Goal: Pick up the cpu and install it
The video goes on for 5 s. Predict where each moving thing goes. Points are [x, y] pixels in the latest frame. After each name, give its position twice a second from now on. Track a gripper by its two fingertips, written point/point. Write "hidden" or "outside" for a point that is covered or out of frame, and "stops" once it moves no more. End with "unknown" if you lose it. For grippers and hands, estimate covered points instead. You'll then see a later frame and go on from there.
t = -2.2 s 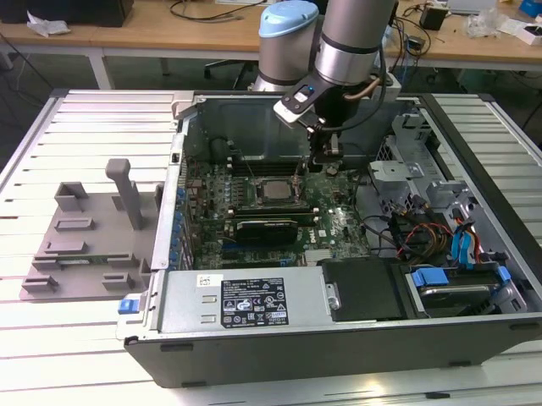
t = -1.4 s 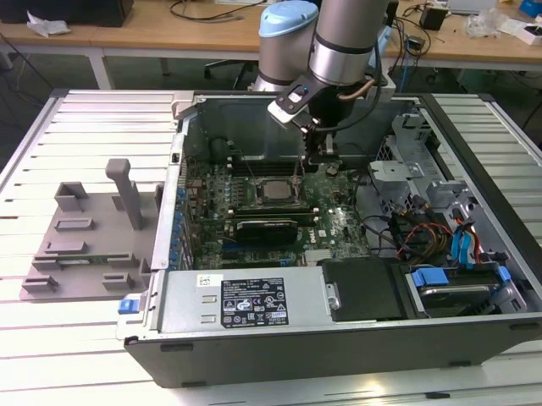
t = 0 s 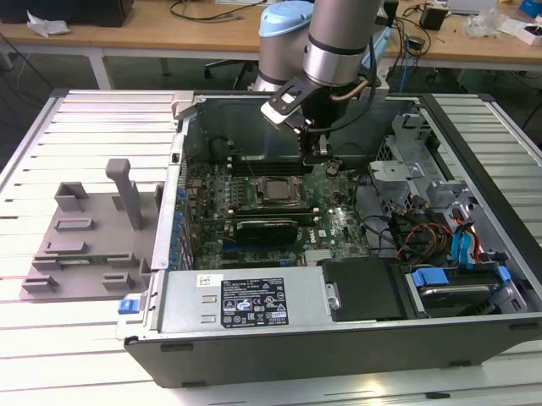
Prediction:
gripper: [303, 173]/[303, 172] [302, 173]/[302, 173] [300, 173]/[300, 173] [298, 174]/[297, 174] [295, 175]/[295, 175] [287, 179]/[287, 178] [278, 184]/[278, 184] [272, 187]/[272, 186] [267, 190]/[267, 190] [264, 191]/[264, 191] [262, 193]/[262, 192]

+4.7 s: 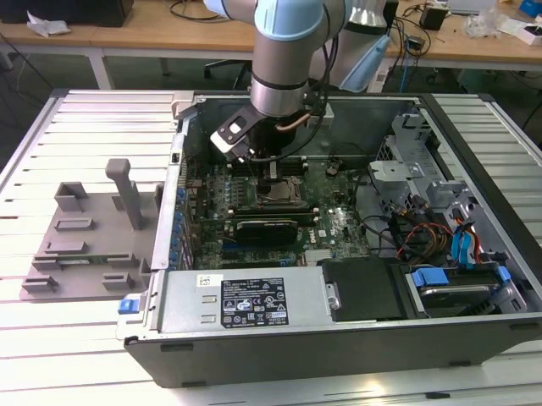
gripper: [263, 192]/[263, 191] [263, 193]/[263, 192] [273, 192]/[273, 192] [274, 189]/[274, 189] [274, 185]/[274, 185] [275, 181]/[275, 180] [275, 178]/[275, 178] [275, 176]/[275, 175] [276, 173]/[276, 173] [276, 169]/[276, 169] [276, 166]/[276, 165]

